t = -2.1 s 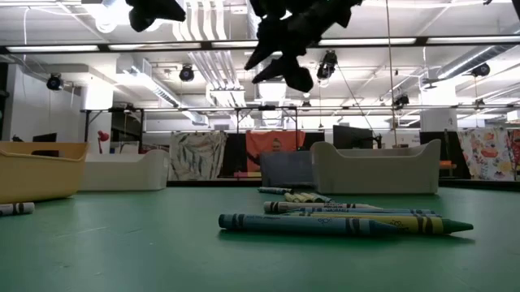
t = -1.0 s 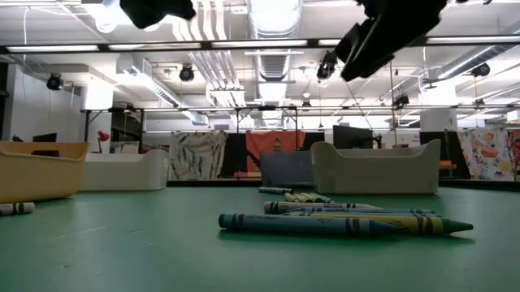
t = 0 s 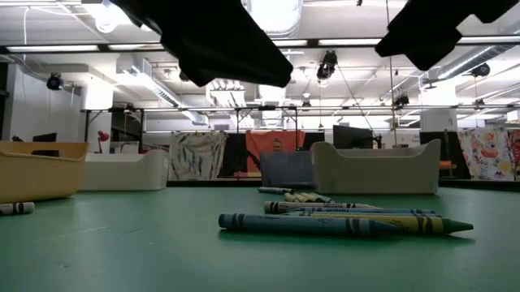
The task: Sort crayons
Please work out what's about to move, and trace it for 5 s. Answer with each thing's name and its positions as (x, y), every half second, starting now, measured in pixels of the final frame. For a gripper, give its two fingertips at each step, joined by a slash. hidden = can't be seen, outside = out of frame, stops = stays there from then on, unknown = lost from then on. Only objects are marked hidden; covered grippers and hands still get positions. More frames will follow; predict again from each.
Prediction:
crayon with pale gray wrapper: (323, 208) (323, 208) (323, 208) (322, 208) (318, 186) (296, 81) hidden hidden hidden hidden hidden
robot's left gripper: (281, 74)/(282, 68) (282, 137)/(282, 138) (284, 185)/(282, 195) (277, 194)/(274, 203) (273, 200)/(272, 200) (257, 129)/(257, 129) outside outside outside outside outside
robot's right gripper: (391, 36)/(381, 52) (364, 61)/(359, 73) (356, 42)/(352, 58) (351, 33)/(348, 50) (351, 32)/(348, 50) (388, 1)/(377, 23) outside outside outside outside outside

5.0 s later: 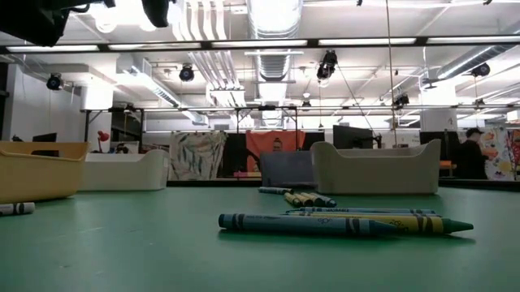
crayon with pale gray wrapper: (11, 209) (11, 209) (11, 209) (11, 209) (11, 209) (11, 209) (11, 209) (11, 209) (11, 209) (11, 209) (36, 179)
robot's left gripper: outside outside (179, 6)/outside (189, 37)/(195, 20) outside (89, 28)/(91, 7) (13, 65)/(3, 55) (41, 131)/(34, 139) (18, 172)/(10, 186) (16, 196)/(7, 212) (17, 205)/(10, 221)
robot's right gripper: outside (286, 74)/(286, 74) (299, 141)/(300, 141) (275, 107)/(282, 110) (280, 67)/(285, 74) (315, 92)/(316, 97) (303, 78)/(304, 84) (306, 85)/(306, 90) stops

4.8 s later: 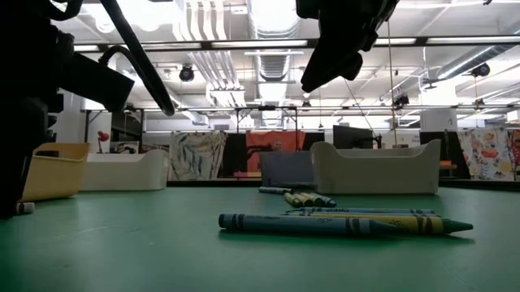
crayon with pale gray wrapper: (11, 209) (74, 134) (136, 58) (173, 13) hidden hidden hidden hidden hidden hidden (177, 186)
robot's left gripper: (17, 203)/(9, 219) (16, 211)/(13, 217) (136, 94)/(136, 94) outside outside outside outside outside outside outside (180, 5)/outside
robot's right gripper: (305, 85)/(306, 89) (305, 85)/(306, 89) (326, 71)/(324, 76) (311, 20)/(309, 28) outside/(291, 6) outside outside outside (258, 37)/(258, 37) (291, 102)/(291, 102) (290, 103)/(290, 103)

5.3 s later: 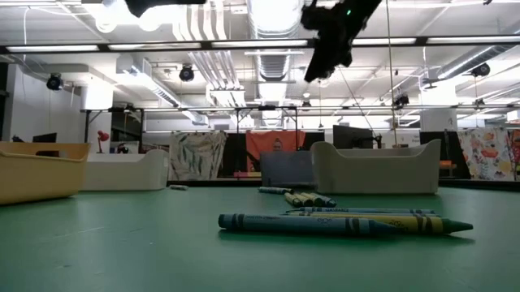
robot's left gripper: (204, 1)/outside (235, 65)/(236, 65) (219, 124)/(216, 125) (206, 149)/(202, 151) (192, 164)/(183, 168) (195, 164)/(188, 170) (192, 172)/(184, 178) (197, 169)/(191, 174) (211, 82)/(213, 83) (192, 39)/(198, 27) (181, 34)/(185, 19)
robot's right gripper: (305, 83)/(305, 83) (313, 68)/(313, 68) (323, 92)/(323, 92) (325, 99)/(325, 99) (318, 94)/(318, 94) (314, 92)/(314, 92) (313, 93)/(313, 93) (311, 92)/(311, 92) (250, 79)/(250, 79) (214, 92)/(214, 92) (200, 123)/(201, 124)

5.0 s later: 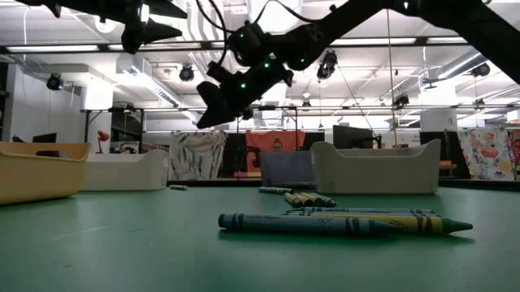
robot's left gripper: (181, 34)/(185, 19) (181, 33)/(185, 20) (181, 33)/(185, 21) (181, 33)/(185, 21) (187, 44)/(192, 32) (203, 55)/(210, 43) (208, 110)/(208, 109) (200, 150)/(197, 153) (185, 163)/(180, 168) (180, 170)/(177, 176) (178, 174)/(175, 180)
robot's right gripper: (200, 123)/(201, 124) (182, 147)/(190, 147) (179, 164)/(188, 165) (179, 165)/(189, 167) (197, 136)/(201, 139) (297, 72)/(294, 80) (316, 50)/(314, 59) (316, 51)/(313, 59) (313, 50)/(311, 58) (307, 47)/(305, 55) (307, 46)/(305, 55)

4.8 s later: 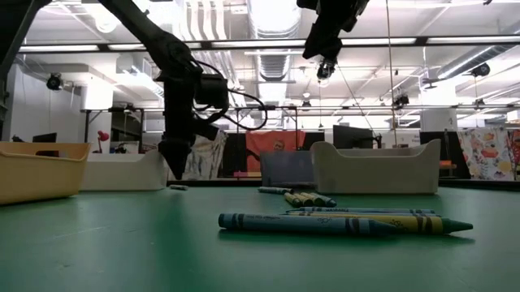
crayon with pale gray wrapper: (178, 187) (178, 187) (180, 185) (191, 173) (216, 130) (234, 69) (241, 53) (260, 51) (261, 49) (263, 52) (291, 97)
robot's left gripper: (180, 171)/(177, 177) (179, 182)/(175, 188) (181, 186)/(177, 190) (191, 184)/(191, 185) (226, 118)/(226, 118) (244, 31)/(244, 31) (241, 44)/(241, 44) (262, 42)/(262, 42) (261, 39)/(261, 39) (259, 44)/(260, 42) (252, 73)/(255, 72)
robot's right gripper: (307, 46)/(305, 55) (306, 46)/(304, 55) (303, 45)/(301, 53) (300, 43)/(297, 51) (297, 69)/(295, 76) (261, 61)/(261, 68) (248, 11)/(247, 22) (244, 25)/(245, 35) (245, 33)/(245, 33) (246, 35)/(246, 36) (275, 83)/(276, 83)

